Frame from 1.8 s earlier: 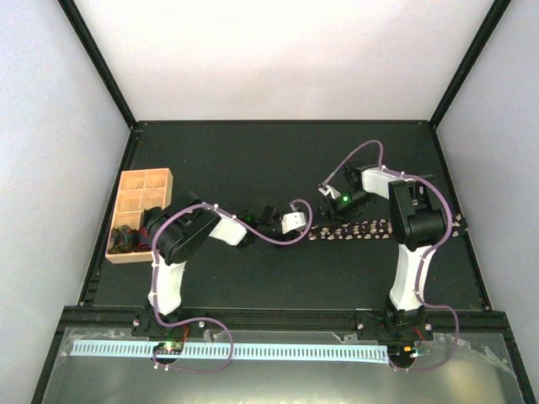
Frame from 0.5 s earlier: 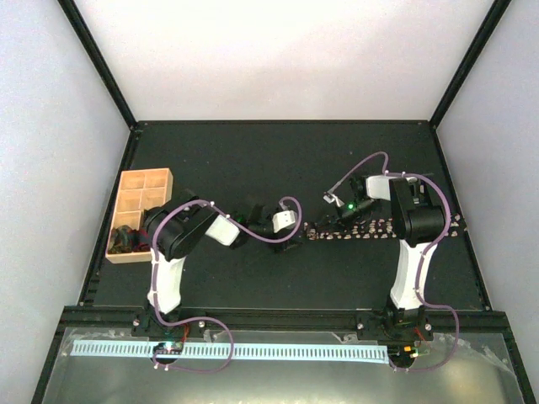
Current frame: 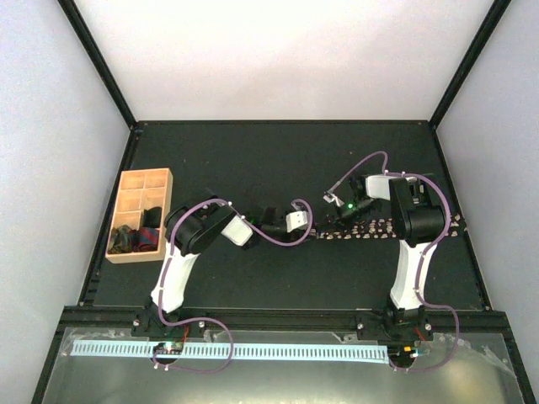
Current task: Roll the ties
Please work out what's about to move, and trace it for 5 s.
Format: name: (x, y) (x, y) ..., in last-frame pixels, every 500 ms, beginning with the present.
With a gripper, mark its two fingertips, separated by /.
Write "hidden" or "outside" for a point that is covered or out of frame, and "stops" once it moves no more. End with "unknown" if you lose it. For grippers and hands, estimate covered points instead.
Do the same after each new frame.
black floral tie: (387, 228) (381, 227) (381, 227) (380, 227) (380, 227) (379, 227) (378, 226) (376, 226) (374, 226) stops
left gripper: (314, 227)/(313, 241) (309, 229)/(307, 238) (310, 228)/(308, 237) (306, 227)/(305, 240) (303, 227)/(303, 242) (308, 228)/(307, 241) (313, 230)/(311, 240) (310, 216)/(310, 226) (305, 199)/(308, 209) (298, 183)/(302, 194) (301, 224)/(302, 242)

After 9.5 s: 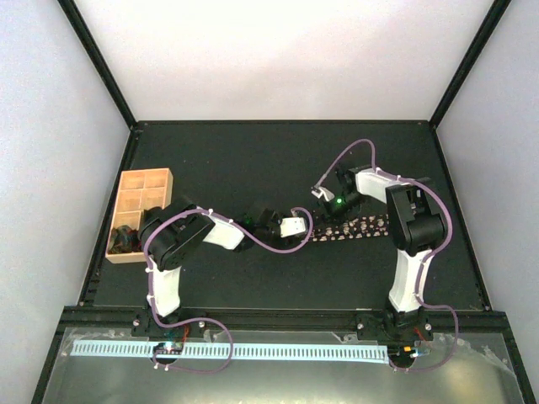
black floral tie: (365, 227) (364, 227) (363, 227) (363, 227) (360, 226) (359, 226) (359, 226) (359, 226) (359, 226) (359, 225) (353, 223)
left gripper: (307, 231)/(305, 242) (307, 230)/(305, 243) (306, 230)/(304, 244) (310, 227)/(309, 242) (310, 228)/(308, 239) (309, 229)/(307, 239) (309, 229)/(307, 239) (310, 229)/(308, 239) (315, 227)/(313, 239) (318, 227)/(316, 239) (309, 228)/(308, 239)

